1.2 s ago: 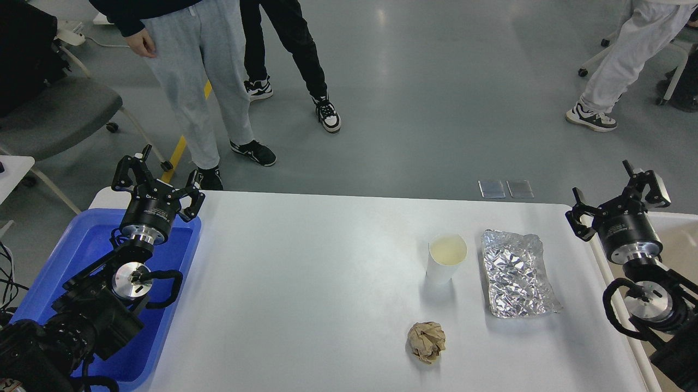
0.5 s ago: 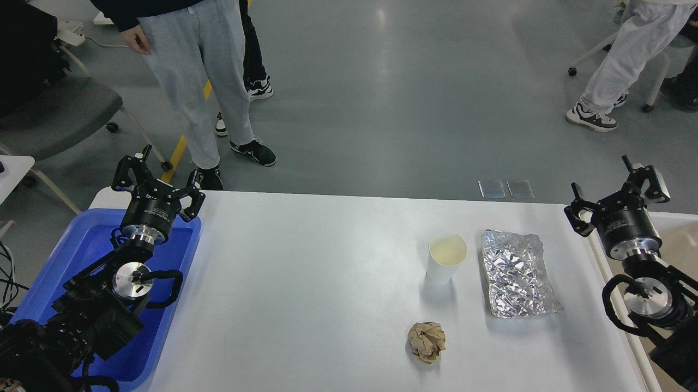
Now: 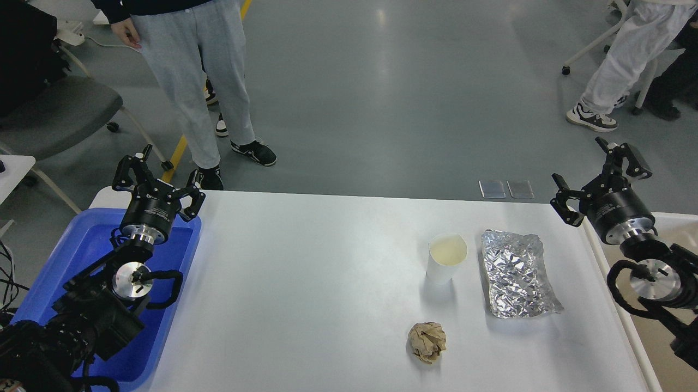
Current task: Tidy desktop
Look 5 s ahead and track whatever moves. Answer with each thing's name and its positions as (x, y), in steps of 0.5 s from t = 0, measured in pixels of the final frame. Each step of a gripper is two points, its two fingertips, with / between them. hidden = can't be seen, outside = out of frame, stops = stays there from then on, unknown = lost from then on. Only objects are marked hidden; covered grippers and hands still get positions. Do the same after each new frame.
white paper cup: (445, 260) (445, 260) (445, 260) (445, 260) (444, 260) (447, 255) (469, 224) (503, 176) (540, 146) (636, 173) (697, 193)
robot's right gripper: (597, 138)/(560, 172) (530, 157)/(523, 199) (457, 195)/(488, 214) (440, 223)/(478, 223) (439, 234)/(468, 233) (455, 235)/(455, 235) (466, 209)/(466, 209) (510, 145)/(510, 145) (541, 120)/(541, 120) (656, 140)/(656, 140) outside

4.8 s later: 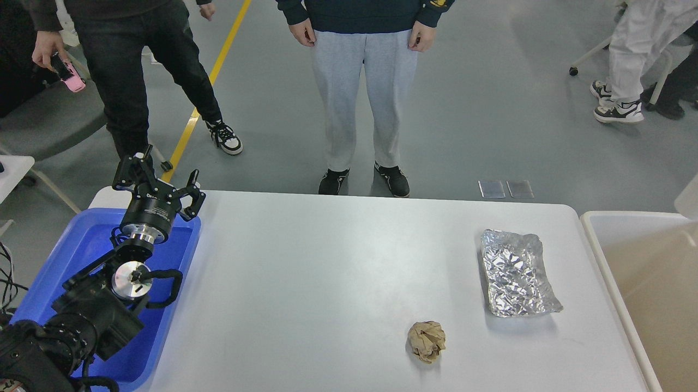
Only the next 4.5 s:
robot's right gripper: outside outside outside outside outside (696, 209)/outside (672, 168)/(656, 208) (602, 134)/(571, 171) (575, 150)/(547, 185) (571, 156)/(531, 184)

